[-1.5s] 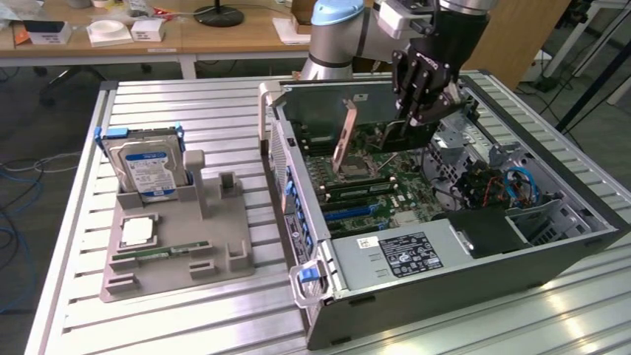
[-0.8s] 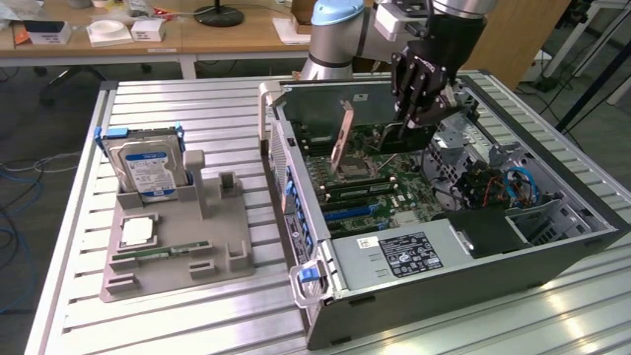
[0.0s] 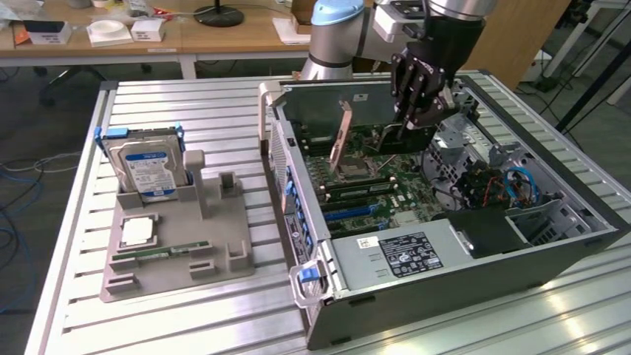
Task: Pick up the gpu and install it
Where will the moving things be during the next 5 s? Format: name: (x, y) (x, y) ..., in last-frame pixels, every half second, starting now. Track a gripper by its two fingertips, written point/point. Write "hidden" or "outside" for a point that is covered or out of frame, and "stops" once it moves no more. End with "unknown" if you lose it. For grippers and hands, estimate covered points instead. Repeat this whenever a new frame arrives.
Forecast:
graphics card with metal bracket: (382, 138) (381, 141) (379, 144) (379, 147) (378, 147) (378, 148) (378, 148) (378, 149) (377, 150) (375, 153) (373, 158)
gripper: (397, 131)/(402, 138) (397, 133)/(401, 140) (395, 137)/(400, 144) (393, 142)/(398, 149) (393, 144)/(397, 151) (393, 144)/(397, 151) (393, 144)/(397, 151) (393, 144)/(397, 151) (393, 144)/(397, 151) (391, 148)/(396, 155) (388, 153)/(393, 160)

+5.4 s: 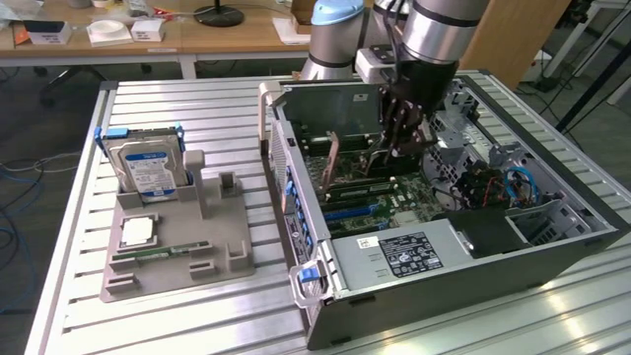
graphics card with metal bracket: (371, 162) (370, 165) (369, 168) (367, 171) (366, 174) (364, 176) (362, 179) (359, 181) (356, 184) stops
gripper: (385, 156)/(389, 163) (382, 160)/(386, 167) (383, 164)/(387, 171) (381, 167)/(385, 174) (381, 168)/(385, 175) (379, 171)/(383, 178) (376, 175)/(380, 182) (370, 178)/(374, 186) (365, 181)/(369, 188) stops

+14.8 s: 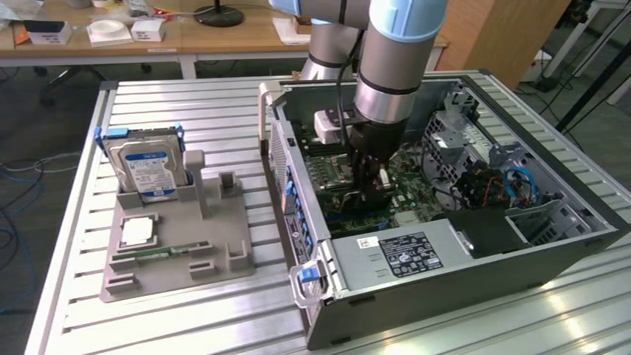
gripper: (357, 196)/(361, 204) (355, 191)/(363, 209) (354, 187)/(365, 210) (355, 183)/(367, 206) (357, 177)/(369, 200) (358, 174)/(369, 197) (359, 178)/(367, 194) (361, 183)/(365, 190) stops

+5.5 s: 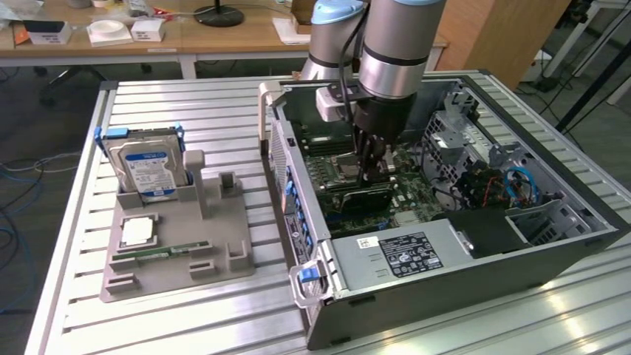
gripper: (363, 186)/(363, 186) (357, 187)/(358, 187) (347, 188)/(347, 189) (340, 188)/(340, 189) (337, 187)/(337, 187) (334, 183)/(334, 183) (324, 182)/(325, 182) (318, 183)/(318, 183) (315, 183)/(315, 184) stops

